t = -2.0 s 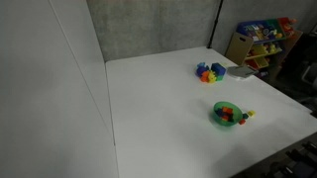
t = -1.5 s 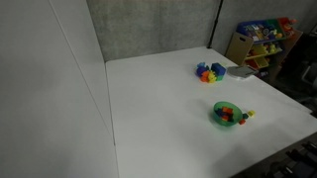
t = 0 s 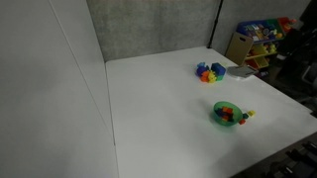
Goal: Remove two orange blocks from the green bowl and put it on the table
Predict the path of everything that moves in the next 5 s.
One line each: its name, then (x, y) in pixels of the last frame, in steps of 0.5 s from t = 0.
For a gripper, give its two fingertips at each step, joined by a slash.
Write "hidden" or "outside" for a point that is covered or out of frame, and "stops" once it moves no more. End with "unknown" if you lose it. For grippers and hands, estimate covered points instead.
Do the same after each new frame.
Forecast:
gripper: (297, 62)/(278, 67) (264, 73)/(248, 79) (248, 79)/(233, 86) (245, 85)/(230, 91) (244, 85)/(229, 90) (249, 91)/(233, 94) (244, 101)/(228, 100) (241, 105)/(226, 103) (238, 107)/(223, 104) stops

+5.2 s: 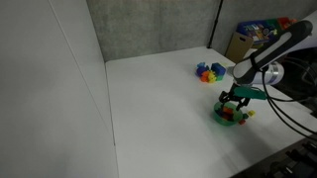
orange block: (225, 109) (226, 109) (226, 109) (227, 109) (227, 109) (227, 105) (234, 100) (248, 100) (258, 105) (259, 108) (256, 110)
red-orange block: (229, 111) (230, 110) (231, 110) (231, 110) (231, 110) (232, 106) (238, 101) (253, 101) (264, 106) (264, 109) (261, 112)
gripper: (237, 110)/(222, 107) (236, 109)/(222, 106) (236, 109)/(222, 106) (236, 109)/(223, 107) (234, 109)/(225, 108) (234, 105)/(224, 104) (240, 99)/(230, 98) (257, 101)/(247, 100) (268, 106)/(257, 104) (268, 110)/(257, 108) (265, 111)/(255, 109)

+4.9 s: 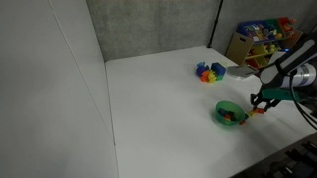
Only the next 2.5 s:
red-orange block: (262, 111) (260, 114) (264, 118) stops
gripper: (265, 111)/(255, 109) (264, 111)/(254, 109) (265, 107)/(248, 105) (263, 98)/(246, 97) (267, 91)/(250, 94) (283, 74)/(264, 77)

